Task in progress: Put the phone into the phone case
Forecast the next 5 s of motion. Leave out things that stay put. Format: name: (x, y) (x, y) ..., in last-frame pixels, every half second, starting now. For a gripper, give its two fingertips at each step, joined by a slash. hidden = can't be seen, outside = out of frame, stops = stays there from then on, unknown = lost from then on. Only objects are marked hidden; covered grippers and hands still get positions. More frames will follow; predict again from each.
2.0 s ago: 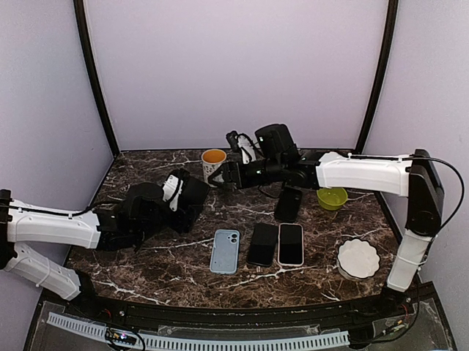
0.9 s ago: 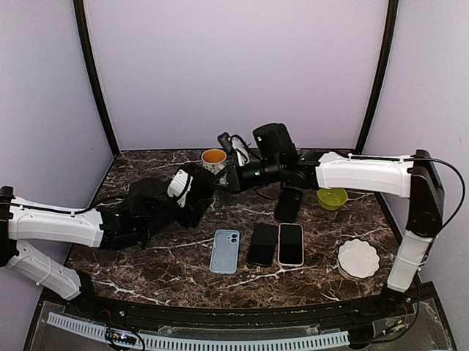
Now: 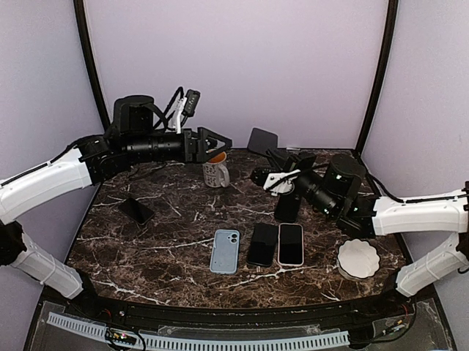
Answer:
black smartphone: (262, 144) (252, 135) (251, 133) (249, 130) (231, 121) (234, 128) (236, 131) (236, 151) (235, 204) (226, 239) (226, 246)
robot's left gripper: (217, 145)/(232, 145) (243, 159)/(251, 153) (248, 151)/(250, 148) (248, 151)/(249, 150) (226, 141)/(227, 141) (230, 149)/(231, 150) (231, 151)/(232, 153) (215, 157)/(228, 166) (192, 202)/(212, 206) (188, 252)/(198, 255) (198, 261)/(206, 263)
robot's right gripper: (267, 153)/(268, 151) (256, 155)/(257, 153) (255, 154)/(255, 153) (255, 156)/(266, 133) (269, 128)/(289, 95) (252, 123)/(254, 118) (248, 124)/(248, 124) (249, 137)/(249, 137) (241, 202)/(242, 203) (231, 232)/(233, 232) (231, 238)/(233, 239)

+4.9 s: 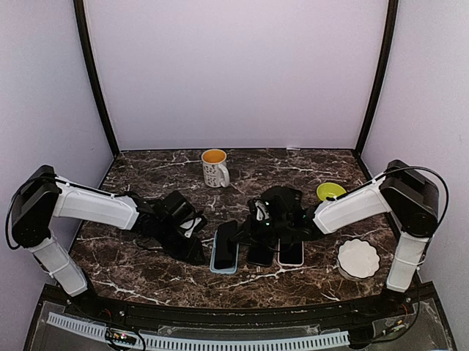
robot's left gripper: (196, 261)/(204, 263) (203, 263)/(209, 264) (204, 264)/(208, 265) (207, 265)/(210, 266) (207, 266)/(211, 266) (209, 267)/(212, 268) (209, 267)/(212, 268) (209, 267)/(211, 268) (208, 267)/(211, 267) (201, 261)/(205, 262) (193, 253)/(197, 254)
robot's right gripper: (232, 238)/(233, 239) (230, 242)/(241, 246) (234, 243)/(248, 243) (237, 254)/(238, 254) (236, 255)/(237, 255) (229, 262)/(240, 261) (233, 266)/(243, 265) (237, 266)/(238, 265) (239, 267)/(240, 267) (236, 265)/(242, 263) (228, 250)/(237, 246)

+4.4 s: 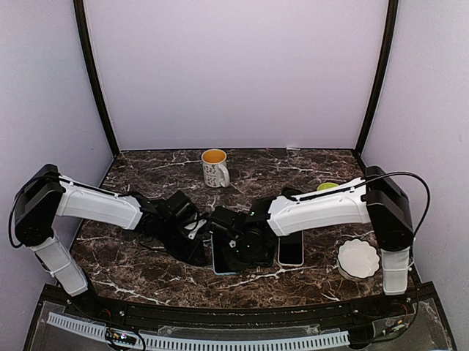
robot's left gripper: (201, 263)/(206, 264) (193, 254)/(198, 255) (191, 248)/(196, 249) (198, 243)/(203, 245) (202, 244)/(207, 245) (203, 244)/(208, 245) (202, 243)/(207, 244) (197, 241)/(201, 242) stops
robot's right gripper: (237, 266)/(242, 264) (229, 250)/(238, 246) (229, 255)/(239, 250) (231, 234)/(246, 231) (231, 242)/(236, 241) (231, 241)/(233, 241) (232, 241)/(234, 240) (227, 248)/(237, 242) (234, 267)/(241, 263) (233, 264)/(246, 256) (208, 252)/(237, 240)

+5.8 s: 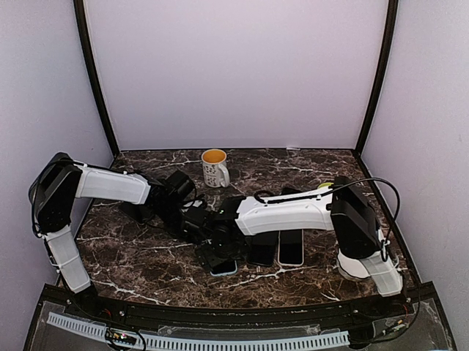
robot's left gripper: (193, 241)/(199, 243) (193, 241)/(199, 242) (186, 229)/(204, 230) (197, 226)/(212, 220) (195, 238)/(207, 235) (197, 246)/(203, 245) (204, 247)/(205, 247) (204, 246)/(204, 246) (203, 245)/(204, 245) (197, 230)/(207, 232) (202, 227)/(211, 229)
robot's right gripper: (209, 266)/(235, 253) (210, 264)/(234, 253) (219, 262)/(241, 250) (222, 239)/(228, 237) (224, 239)/(238, 233) (226, 234)/(234, 231) (224, 236)/(228, 234) (224, 236)/(227, 235) (226, 238)/(229, 236) (225, 240)/(230, 237) (225, 243)/(236, 236)

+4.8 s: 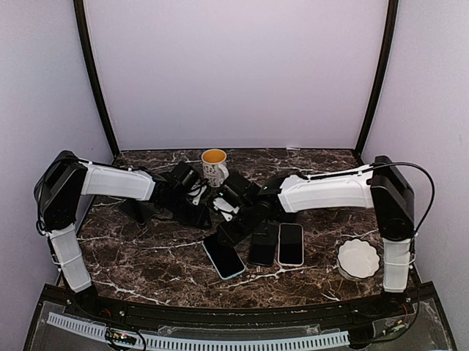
robot's left gripper: (201, 225)/(211, 227) (203, 228)/(211, 230) (206, 231)/(213, 234) (205, 233)/(212, 236) (195, 229)/(203, 233) (198, 255)/(205, 259) (194, 249)/(201, 253) (179, 231)/(189, 234) (183, 231)/(192, 234) (183, 231)/(193, 234) (186, 238)/(199, 239)
robot's right gripper: (220, 243)/(230, 235) (241, 264)/(250, 258) (243, 264)/(246, 262) (242, 262)/(248, 257) (237, 264)/(244, 259) (240, 269)/(243, 267) (232, 266)/(245, 255) (205, 262)/(232, 247) (214, 271)/(241, 258) (216, 271)/(237, 260) (215, 269)/(236, 258)

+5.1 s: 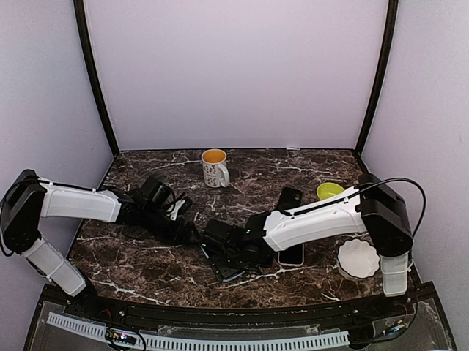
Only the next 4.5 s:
black smartphone: (223, 258) (225, 255) (227, 252) (229, 249) (229, 244) (228, 232) (228, 209) (230, 207) (232, 209) (235, 212)
light blue phone case: (223, 259) (225, 256) (227, 253) (229, 250) (229, 245) (228, 232) (228, 209) (230, 207) (232, 209) (235, 212)
robot's left gripper: (186, 243)/(202, 242) (204, 250)/(215, 241) (212, 252)/(221, 243) (219, 246)/(223, 242) (224, 239)/(226, 238) (221, 224)/(222, 225) (219, 202)/(218, 204) (225, 193)/(223, 197) (233, 193)/(232, 196) (236, 211)/(236, 214)
robot's right gripper: (216, 269)/(237, 258) (219, 267)/(240, 256) (222, 263)/(242, 254) (221, 261)/(241, 252) (223, 262)/(249, 249) (238, 244)/(253, 225) (239, 240)/(242, 228) (241, 230)/(241, 228) (239, 225)/(240, 222) (248, 206)/(251, 187)

